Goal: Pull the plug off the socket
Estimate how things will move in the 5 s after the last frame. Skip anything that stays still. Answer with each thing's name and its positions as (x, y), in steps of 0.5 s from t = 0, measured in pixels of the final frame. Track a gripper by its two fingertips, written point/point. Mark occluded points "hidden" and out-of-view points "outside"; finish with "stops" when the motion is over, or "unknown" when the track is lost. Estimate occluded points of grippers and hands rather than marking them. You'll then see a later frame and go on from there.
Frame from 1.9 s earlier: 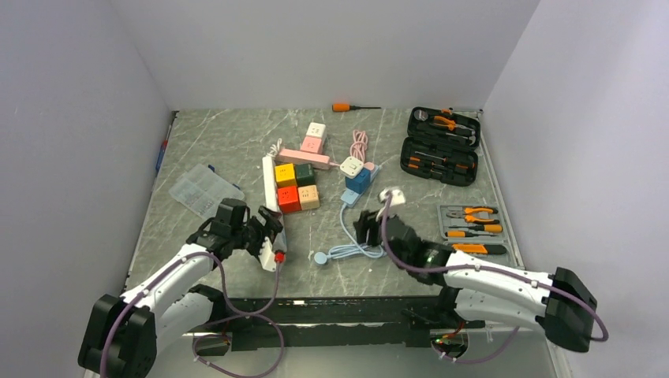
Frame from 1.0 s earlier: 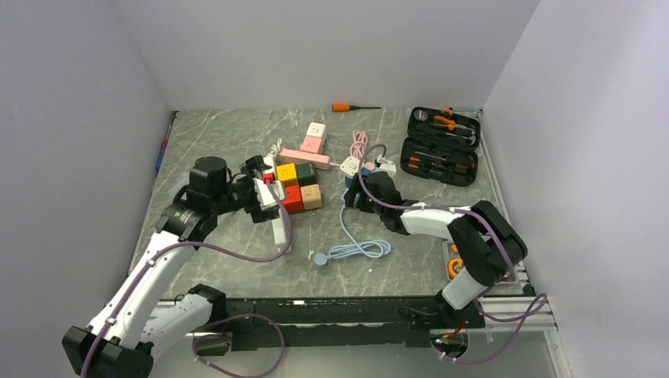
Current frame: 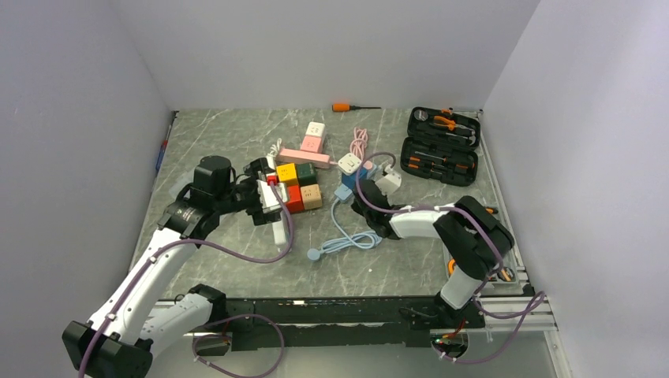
light blue power strip: (358, 182) (358, 182) (358, 182) (358, 182) (358, 182) (361, 187) (369, 200) stops
blue cube adapter: (354, 176) (354, 176) (354, 176) (354, 176) (354, 176) (358, 183) (368, 197) stops
white cube adapter: (349, 164) (349, 164) (349, 164) (349, 164) (349, 164) (352, 171) (358, 187) (359, 188) hidden hidden hidden
round pink plug: (368, 165) (368, 165) (368, 165) (368, 165) (368, 165) (369, 170) (372, 180) (372, 181) hidden hidden hidden
pink and white cube adapters: (314, 138) (314, 138) (314, 138) (314, 138) (314, 138) (316, 141) (322, 148) (322, 148) hidden (322, 148) (322, 148)
robot's left gripper: (276, 172)/(284, 206) (290, 164)/(298, 196) (280, 156)/(292, 188) (274, 154)/(288, 186) (273, 155)/(287, 186) (271, 149)/(286, 181) (279, 160)/(285, 195) (318, 175)/(307, 206) (374, 166)/(359, 195) (379, 191)/(367, 215) (379, 184)/(370, 210)
robot's right gripper: (357, 197)/(359, 199) (368, 205)/(387, 213) (335, 208)/(352, 209) (354, 217)/(358, 217) (327, 212)/(346, 211) (333, 217)/(334, 216) (364, 244)/(366, 244) (374, 232)/(391, 238) (396, 218)/(414, 228) stops

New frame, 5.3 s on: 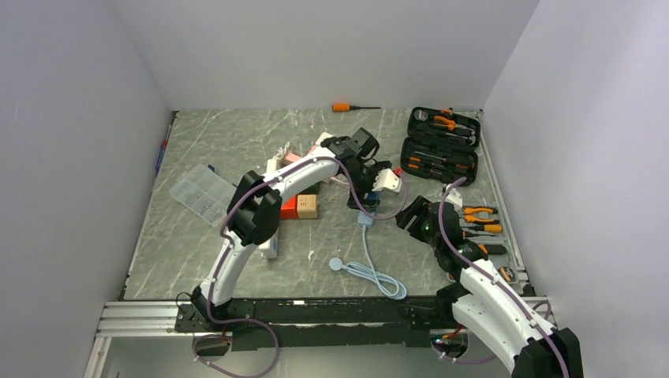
light blue power strip: (369, 200) (369, 200) (370, 197) (371, 191) stops
blue cube adapter: (368, 197) (368, 197) (368, 193) (366, 186) (366, 183) (364, 184) (362, 188) stops
white cube adapter: hidden (355, 189) (354, 187) (350, 183) (348, 181) (345, 185) (343, 191) (342, 194) stops
robot's left gripper: (377, 188)/(369, 213) (372, 194)/(368, 211) (372, 187)/(371, 204) (368, 178)/(369, 196) (368, 176)/(370, 194) (366, 169)/(366, 194) (362, 178)/(360, 206) (358, 178)/(358, 205) (359, 185)/(361, 205) (358, 185)/(360, 204) (354, 182)/(356, 201)
robot's right gripper: (398, 214)/(415, 224) (391, 217)/(407, 225) (377, 213)/(393, 221) (365, 202)/(377, 208) (360, 199)/(364, 202) (363, 208)/(369, 209) stops

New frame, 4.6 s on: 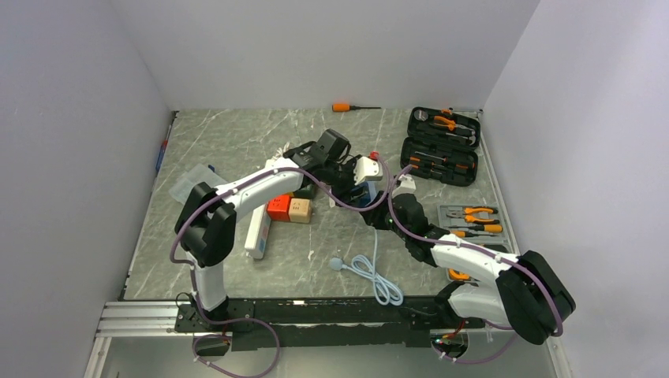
light blue power strip: (372, 190) (371, 187) (371, 187) (374, 187) (390, 185) (394, 185) (392, 185) (387, 183) (380, 179) (375, 172) (371, 173)
blue cube adapter: (361, 193) (359, 191) (358, 191) (352, 192) (329, 198) (325, 214) (327, 223) stops
white cube adapter: (339, 196) (338, 193) (338, 193) hidden (305, 209) (312, 228) (320, 242) stops
round pink plug: hidden hidden hidden hidden (387, 169) (387, 169) (385, 169) (378, 167) (369, 164) (361, 158) (357, 159)
pink power strip: hidden hidden hidden hidden (328, 169) (328, 169) (327, 170) (323, 171) (317, 170) stops
robot's left gripper: (357, 185)/(358, 203) (354, 181)/(356, 200) (351, 181)/(353, 200) (340, 181)/(342, 200) (315, 181)/(323, 198) (307, 216)/(323, 221) (317, 196)/(343, 199) (331, 139)/(347, 162) (350, 155)/(354, 181) (357, 154)/(362, 178) (356, 162)/(359, 183)
robot's right gripper: (362, 209)/(369, 210) (362, 205)/(369, 206) (362, 206)/(369, 206) (368, 205)/(376, 205) (387, 204)/(395, 206) (387, 201)/(395, 203) (385, 201)/(393, 202) (380, 203)/(388, 204) (374, 198)/(382, 198) (368, 191)/(376, 190) (365, 192)/(372, 192)

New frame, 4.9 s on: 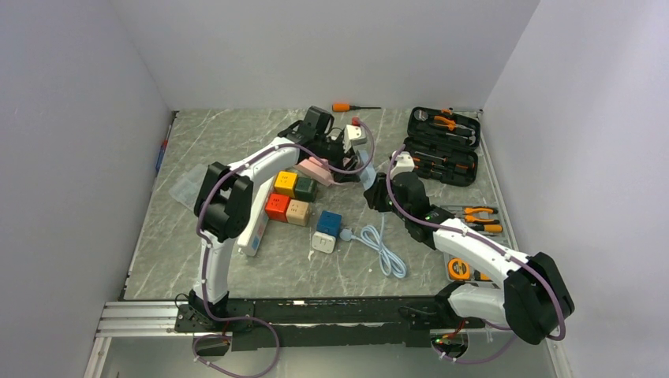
light blue power strip: (370, 173) (373, 173) (374, 182) (370, 188) (370, 182) (369, 176) (365, 172) stops
round pink plug: (356, 159) (360, 158) (362, 160) (360, 161) (358, 157) (356, 153) (351, 151) (347, 152) stops
pink power strip: (313, 169) (312, 168) (311, 169) (309, 169) (307, 166) (303, 163) (300, 161) (296, 162) stops
dark green cube adapter: (305, 189) (304, 188) (304, 188) (303, 187) (302, 186) (300, 185) (299, 184) (298, 183) stops
robot's left gripper: (357, 160)/(360, 181) (356, 167)/(357, 172) (357, 169)/(357, 169) (354, 173)/(354, 173) (355, 151)/(358, 176) (353, 137)/(353, 164) (349, 148)/(347, 171) (348, 158)/(345, 172) (343, 158)/(339, 173) (340, 163)/(335, 174) (341, 157)/(335, 176)
robot's right gripper: (365, 192)/(373, 192) (365, 192)/(373, 192) (362, 190)/(374, 190) (359, 180)/(366, 181) (359, 174)/(366, 174) (355, 163)/(360, 163) (353, 163)/(359, 162) (349, 165)/(353, 163) stops

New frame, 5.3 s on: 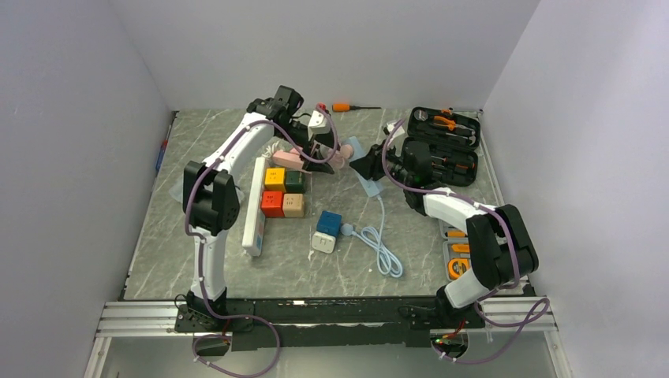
light blue power strip: (365, 166) (361, 169) (359, 168) (348, 169) (350, 168) (350, 170) (350, 170) (350, 172) (363, 168) (377, 163) (386, 161)
round pink plug: (346, 151) (342, 153) (341, 153) (331, 155) (331, 156) (330, 158) (330, 158) (329, 162) (332, 163) (334, 164) hidden
pink power strip: (294, 162) (294, 163) (294, 163) (290, 163) (292, 165) (292, 167) (292, 167) (292, 168) (288, 168) (284, 167) (280, 163)
pink and white cube adapters: hidden (304, 146) (304, 146) (303, 148) (304, 149) (306, 151) (307, 152) (308, 152) (304, 151) (299, 150) (291, 144)
long white power strip: (256, 206) (256, 206) (256, 206) (254, 207) (252, 207) (251, 208) (251, 208) (250, 209) (247, 210) stops
yellow cube adapter: (274, 179) (274, 179) (274, 179) (273, 179) (273, 181) (273, 182) (273, 182) (272, 183) (268, 183) (264, 184) (259, 184)
dark green cube adapter: (294, 181) (294, 181) (294, 181) (293, 182) (293, 184) (293, 186) (293, 186) (292, 187) (288, 186) (284, 186) (279, 183)
robot's left gripper: (342, 151)/(336, 173) (340, 158)/(336, 172) (341, 158)/(335, 176) (345, 157)/(339, 172) (337, 158)/(330, 174) (335, 165)/(329, 178) (332, 171)/(331, 173) (331, 175)/(329, 178) (335, 183)/(332, 187) (337, 177)/(334, 181) (327, 151)/(327, 155)
robot's right gripper: (350, 163)/(355, 160) (345, 166)/(351, 163) (344, 165)/(350, 162) (334, 167)/(339, 163) (336, 167)/(340, 162) (335, 169)/(339, 165) (336, 169)/(339, 165) (336, 171)/(340, 167) (345, 161)/(350, 158) (363, 160)/(369, 158) (379, 159)/(386, 158)

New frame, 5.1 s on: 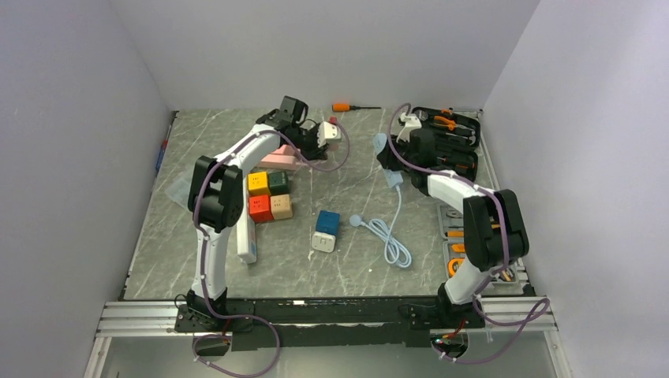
blue cube adapter: (328, 222) (328, 222) (328, 222) (328, 222) (328, 222) (328, 222) (331, 230) (335, 241) (328, 240) (321, 238) (322, 237)
white cube adapter: (323, 242) (323, 242) (323, 242) (323, 242) (323, 242) (323, 242) (325, 249) (327, 259) (317, 255) (308, 251) (308, 251)
round pink plug: hidden (334, 158) (341, 175) (342, 176) (342, 176) hidden hidden (342, 176) (342, 176) (342, 176) hidden
robot's left gripper: (328, 155)/(328, 159) (331, 165)/(332, 170) (326, 155)/(335, 173) (299, 163)/(311, 183) (273, 202)/(286, 222) (269, 210)/(281, 232) (266, 208)/(278, 231) (266, 208)/(278, 231) (266, 208)/(278, 231) (263, 206)/(275, 230) (239, 190)/(256, 210)
robot's right gripper: (379, 157)/(386, 156) (371, 170)/(388, 171) (361, 165)/(386, 165) (358, 230)/(365, 229) (376, 233)/(387, 233) (319, 186)/(330, 183) (326, 216)/(333, 213) (350, 232)/(358, 230) (342, 250)/(348, 247) (319, 228)/(324, 224) (313, 223)/(316, 220)

